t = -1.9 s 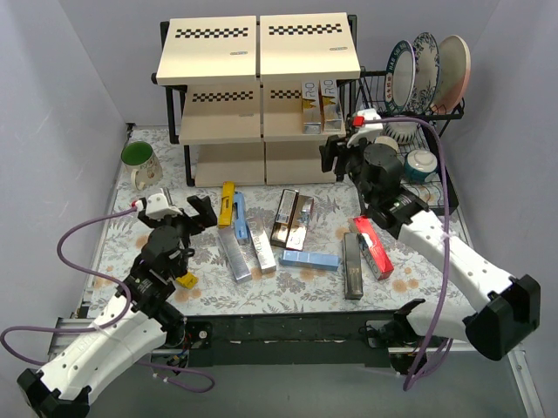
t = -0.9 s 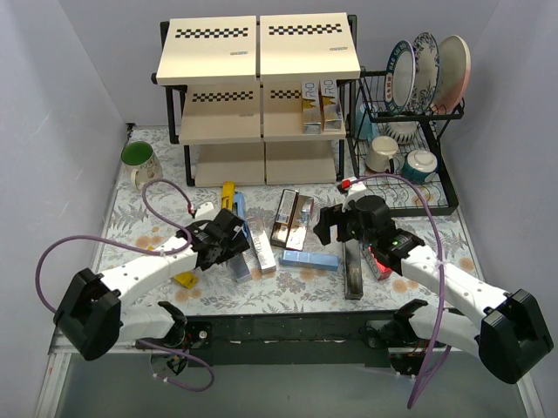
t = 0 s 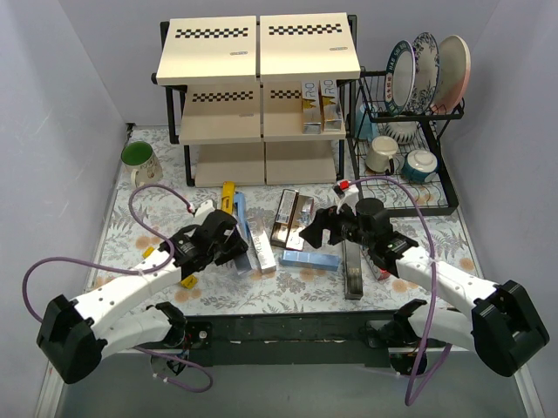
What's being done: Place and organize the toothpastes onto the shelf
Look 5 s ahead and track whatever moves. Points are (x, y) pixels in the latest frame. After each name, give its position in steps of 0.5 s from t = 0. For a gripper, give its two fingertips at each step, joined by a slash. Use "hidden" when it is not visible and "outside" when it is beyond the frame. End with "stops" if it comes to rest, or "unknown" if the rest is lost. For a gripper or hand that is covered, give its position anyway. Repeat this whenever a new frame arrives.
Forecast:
silver toothpaste box: (236, 248) (270, 224) (285, 220) (296, 220) (297, 218) (300, 211) (308, 202) (312, 205) (313, 206) (311, 207) (308, 207)
robot's left gripper: (234, 252)/(246, 246) (267, 229)/(275, 227) (286, 223)/(292, 224) (290, 227)/(296, 227) (288, 227)/(298, 228) (265, 215)/(287, 218) (276, 221)/(304, 232) (286, 228)/(317, 246) (293, 225)/(317, 246) (301, 227)/(315, 243) (303, 213)/(312, 220)
robot's right gripper: (299, 232)/(319, 223) (286, 217)/(294, 210) (290, 213)/(289, 209) (288, 213)/(286, 214) (289, 212)/(288, 214) (292, 203)/(294, 200) (305, 195)/(314, 198) (308, 199)/(319, 204) (308, 196)/(319, 202) (307, 199)/(317, 205) (302, 199)/(312, 205)

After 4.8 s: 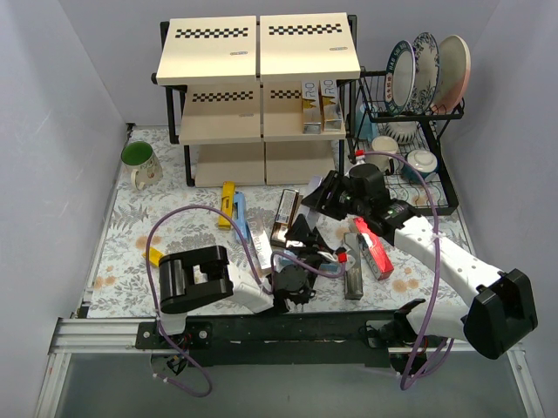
silver toothpaste box: (309, 207) (306, 206) (269, 206) (267, 200) (244, 178) (206, 142) (190, 127) (191, 120) (192, 120) (191, 120) (191, 115)
robot's left gripper: (304, 215)/(315, 225) (300, 212)/(309, 219) (264, 214)/(276, 219) (260, 210)/(275, 212) (240, 193)/(255, 192) (198, 146)/(212, 144) (182, 128)/(196, 127) (183, 124)/(200, 123) (176, 132)/(200, 130) (181, 132)/(195, 131) (182, 126)/(196, 124)
robot's right gripper: (303, 201)/(313, 207) (302, 199)/(312, 205) (299, 184)/(318, 192) (309, 186)/(330, 189) (319, 191)/(341, 190) (324, 201)/(347, 197) (323, 211)/(346, 203) (322, 216)/(344, 207) stops

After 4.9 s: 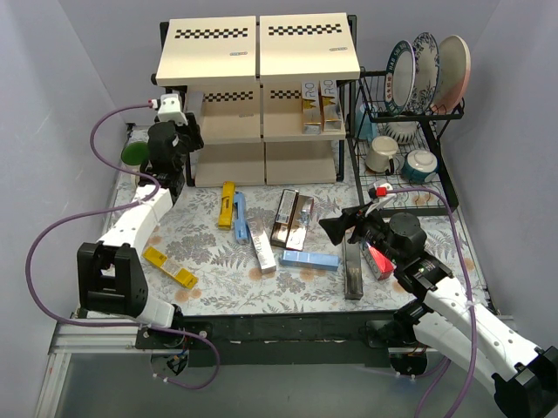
silver toothpaste box: (262, 245) (262, 245) (262, 245) (262, 245) (262, 245) (261, 245) (259, 245) (257, 245) (260, 225) (245, 161) (227, 128)
robot's left gripper: (182, 127)/(196, 126) (171, 131)/(200, 126) (208, 190)/(238, 179) (239, 251)/(268, 242) (249, 263)/(274, 257) (248, 267)/(265, 263) (239, 264)/(258, 263) (243, 263)/(260, 263) (249, 255)/(263, 256) (231, 181)/(246, 181) (212, 141)/(226, 140)
robot's right gripper: (320, 219)/(341, 209) (319, 222)/(340, 211) (315, 229)/(337, 218) (315, 230)/(337, 219) (316, 231)/(339, 221) (315, 232)/(337, 223) (313, 233)/(334, 223) (312, 237)/(333, 226) (314, 236)/(335, 225) (315, 233)/(336, 221) (319, 232)/(340, 219)

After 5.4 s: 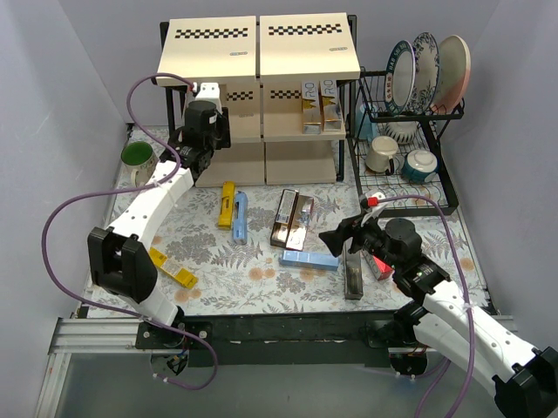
light blue toothpaste box: (310, 260) (310, 260) (310, 260) (310, 260) (310, 260) (310, 260) (310, 260) (310, 260) (307, 263) (303, 269) (302, 271)
robot's left gripper: (209, 132)/(223, 132) (207, 128)/(221, 127) (208, 129)/(221, 129) (205, 131)/(222, 131) (205, 130)/(219, 129) (201, 128)/(224, 128) (185, 126)/(220, 123) (204, 199)/(232, 197) (209, 208)/(236, 205) stops
robot's right gripper: (320, 233)/(341, 220) (320, 236)/(342, 224) (320, 236)/(342, 224) (320, 236)/(342, 224) (320, 237)/(341, 224) (320, 238)/(341, 226) (320, 242)/(342, 229) (317, 250)/(337, 238) (310, 270)/(329, 257) (300, 282)/(319, 266) (330, 250)/(357, 244)

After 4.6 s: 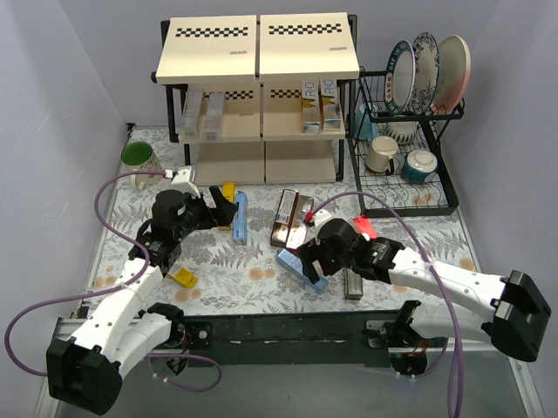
black toothpaste box: (352, 266) (352, 266) (348, 266) (337, 260) (321, 248) (306, 236) (293, 225) (281, 214) (272, 206) (271, 201) (270, 200)
robot's left gripper: (209, 208)/(236, 206) (208, 209)/(235, 206) (208, 209)/(235, 206) (210, 210)/(237, 207) (247, 212)/(266, 206) (275, 216)/(295, 211) (289, 219)/(302, 216) (285, 209)/(292, 206) (257, 186)/(262, 183) (259, 185)/(262, 183) (261, 182)/(262, 182)
robot's right gripper: (303, 272)/(325, 257) (331, 253)/(358, 248) (335, 265)/(359, 261) (337, 265)/(350, 263) (314, 245)/(326, 239) (295, 237)/(307, 230) (290, 233)/(301, 226) (282, 233)/(304, 220) (295, 223)/(312, 212) (296, 219)/(303, 208) (292, 220)/(295, 211)

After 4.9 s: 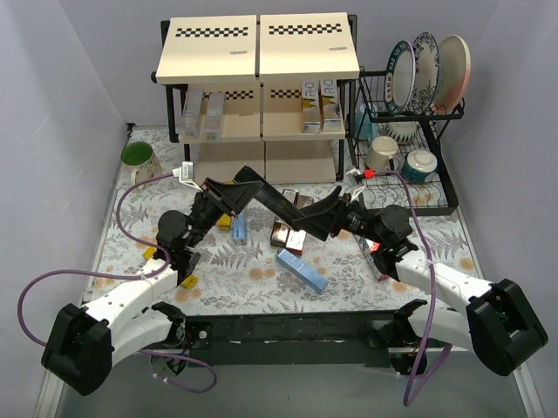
black toothpaste box: (270, 199) (269, 201) (287, 200) (302, 183) (312, 137) (315, 76) (325, 60) (336, 44) stops
robot's left gripper: (260, 182)/(262, 182) (260, 184)/(261, 184) (221, 183)/(241, 181) (169, 181)/(201, 173) (168, 185)/(200, 176) (169, 186)/(203, 178) (175, 187)/(208, 180) (176, 188)/(209, 181) (176, 188)/(209, 181) (177, 188)/(210, 182) (180, 189)/(213, 183)
robot's right gripper: (293, 220)/(296, 210) (289, 222)/(290, 215) (298, 219)/(305, 211) (318, 211)/(331, 202) (320, 167)/(335, 155) (323, 86)/(343, 77) (327, 62)/(346, 56) (331, 54)/(357, 48) (329, 51)/(349, 47) (322, 63)/(357, 56) (325, 158)/(357, 152)

